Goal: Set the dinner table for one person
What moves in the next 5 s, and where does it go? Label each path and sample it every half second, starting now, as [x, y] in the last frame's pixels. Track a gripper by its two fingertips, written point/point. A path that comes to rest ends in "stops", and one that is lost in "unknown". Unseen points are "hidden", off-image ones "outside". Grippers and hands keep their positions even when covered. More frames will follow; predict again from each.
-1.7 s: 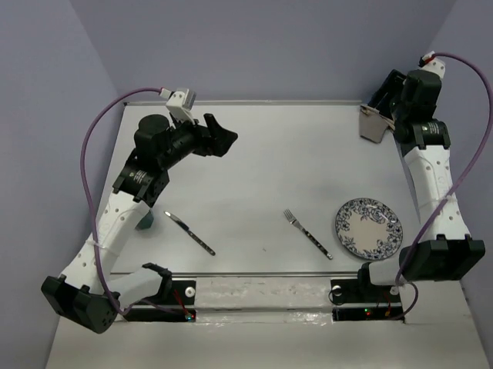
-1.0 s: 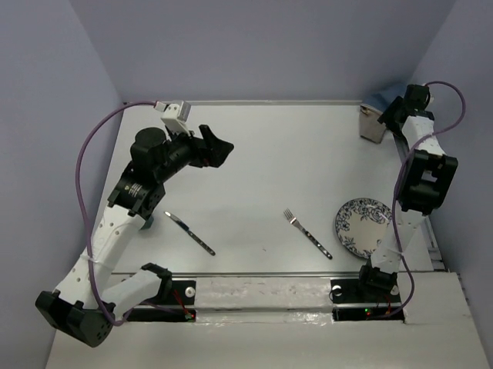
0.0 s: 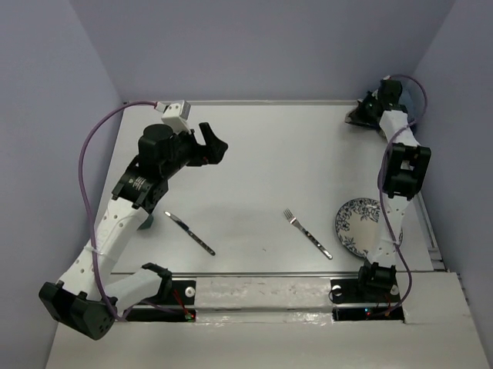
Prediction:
blue and beige plaid placemat: [384, 110] [318, 121] [274, 156] [273, 163] [274, 162] [274, 162] [271, 161] [267, 159] stops
robot's left gripper: [202, 145]/[227, 145] [191, 142]/[217, 140] [191, 154]/[217, 152] [202, 183]/[226, 183] [224, 205]/[246, 205] [221, 200]/[242, 201] [228, 182]/[228, 182] [219, 117]/[219, 117] [195, 174]/[220, 172] [213, 204]/[234, 202] [231, 198]/[231, 198]
robot's right gripper: [350, 114]/[350, 114] [359, 3]/[359, 3] [321, 87]/[321, 87] [320, 110]/[328, 116] [320, 165]/[328, 170] [326, 170]/[338, 175] [327, 177]/[341, 184] [329, 174]/[342, 181] [328, 170]/[341, 177] [325, 169]/[338, 176] [324, 173]/[336, 179]

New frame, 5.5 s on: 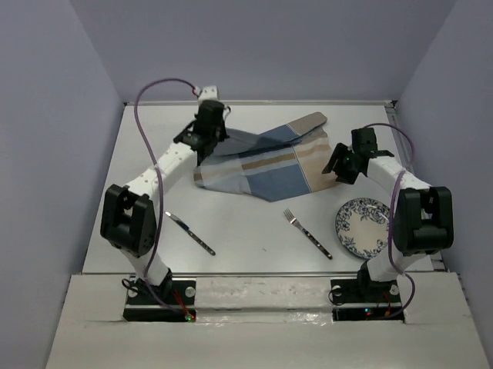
blue and beige plaid placemat: [266, 159] [263, 156] [263, 157] [266, 156] [263, 145] [254, 159] [254, 161] [254, 161] [254, 161] [254, 151] [258, 130]
robot's left gripper: [218, 128]/[219, 128] [182, 145]/[207, 138] [189, 189]/[211, 181] [208, 172]/[208, 172] [198, 81]/[198, 81] [176, 148]/[200, 144] [185, 200]/[206, 191] [189, 196]/[202, 187] [191, 199]/[202, 191] [194, 190]/[194, 190] [173, 80]/[173, 80]
robot's right gripper: [323, 172]/[335, 179] [328, 172]/[339, 178] [330, 174]/[345, 182] [335, 174]/[335, 174] [334, 146]/[334, 146] [332, 173]/[332, 173] [332, 173]/[332, 173] [329, 173]/[329, 173] [326, 173]/[326, 173] [324, 173]/[324, 173] [351, 101]/[351, 101]

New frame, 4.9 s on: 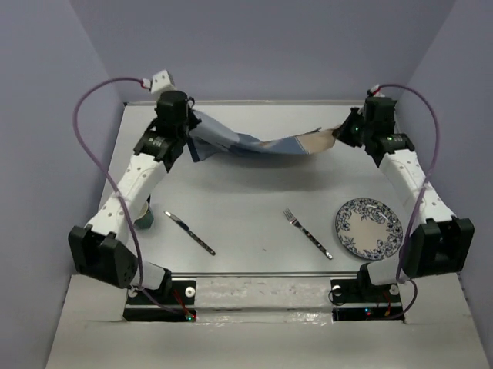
blue and beige plaid placemat: [254, 141] [265, 108] [260, 115] [263, 102] [259, 149] [260, 160] stops
robot's left gripper: [188, 113]/[188, 113] [152, 52]/[152, 52] [175, 50]/[175, 50] [178, 83]/[178, 83] [190, 188]/[190, 188] [190, 195]/[190, 195] [181, 193]/[196, 185] [202, 171]/[223, 168] [222, 183]/[245, 191] [224, 182]/[247, 190] [228, 179]/[252, 186]
robot's right gripper: [336, 132]/[336, 132] [387, 58]/[387, 58] [351, 62]/[351, 62] [350, 83]/[350, 83] [326, 175]/[326, 175] [325, 195]/[325, 195] [322, 182]/[333, 189] [390, 189]/[398, 204] [401, 220]/[409, 244] [381, 224]/[387, 247] [385, 199]/[387, 217]

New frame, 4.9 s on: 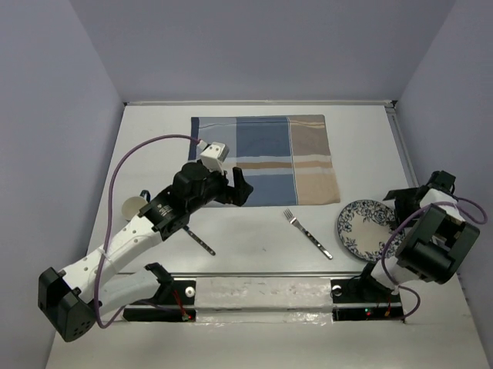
blue floral plate: [371, 230] [389, 218] [397, 224] [390, 226] [391, 225] [391, 225] [389, 221] [383, 187] [364, 161] [261, 131] [255, 149]
robot's left gripper: [228, 180]/[252, 187] [231, 162]/[255, 167] [235, 158]/[259, 163] [250, 170]/[271, 180] [252, 179]/[271, 193] [252, 182]/[272, 195] [250, 181]/[270, 194] [247, 178]/[269, 187] [238, 159]/[263, 165] [200, 156]/[228, 154] [181, 167]/[209, 161]
robot's right gripper: [386, 202]/[389, 221] [391, 170]/[392, 186] [392, 158]/[396, 174] [423, 213]/[426, 236] [406, 236]/[406, 259] [409, 235]/[409, 257] [402, 235]/[402, 252] [396, 212]/[396, 212] [384, 175]/[384, 175] [288, 138]/[288, 138] [278, 157]/[278, 157]

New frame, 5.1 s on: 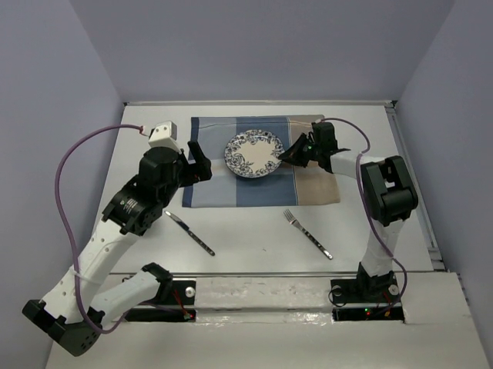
dark-handled fork: [308, 234] [308, 234] [308, 234] [301, 229] [288, 222] [234, 162] [218, 162] [216, 170] stops
robot's left gripper: [181, 166]/[209, 161] [185, 162]/[213, 158] [192, 150]/[220, 148] [198, 147]/[225, 146] [192, 147]/[219, 145] [169, 151]/[198, 148] [169, 167]/[198, 166] [168, 172]/[196, 169] [165, 166]/[194, 164] [140, 149]/[172, 145] [144, 154]/[176, 151]
robot's right gripper: [278, 157]/[278, 157] [274, 155]/[286, 164] [298, 216]/[314, 220] [304, 235]/[318, 236] [296, 233]/[296, 233] [219, 154]/[219, 154] [216, 165]/[216, 166] [214, 174]/[218, 175] [210, 182]/[221, 182] [189, 243]/[202, 235] [198, 241]/[198, 241]

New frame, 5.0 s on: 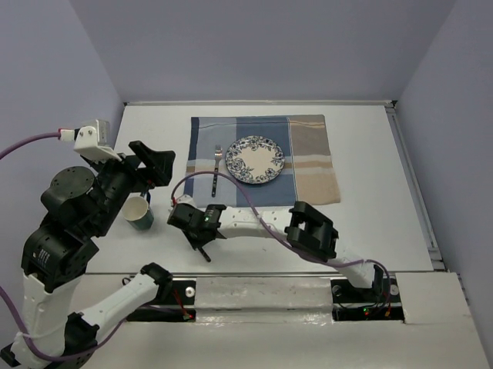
dark-handled knife: [190, 235] [255, 165] [290, 160] stops
green mug: [139, 212] [139, 212] [139, 212] [139, 212] [139, 212] [139, 212] [145, 208] [157, 201] [198, 177] [327, 110] [320, 121]
robot's left gripper: [144, 154]/[176, 151] [150, 164]/[181, 160] [165, 167]/[194, 161] [165, 167]/[195, 162] [166, 166]/[196, 160] [136, 144]/[167, 134] [122, 164]/[153, 155] [122, 169]/[153, 161] [131, 160]/[162, 152] [159, 157]/[188, 149] [171, 152]/[200, 145]
robot's right gripper: [198, 241]/[198, 241] [250, 179]/[250, 179] [293, 166]/[293, 166] [295, 169]/[295, 169] [280, 159]/[292, 160] [166, 175]/[182, 171] [141, 202]/[160, 199] [151, 214]/[151, 214] [206, 159]/[207, 159] [340, 110]/[341, 110] [332, 117]/[332, 117]

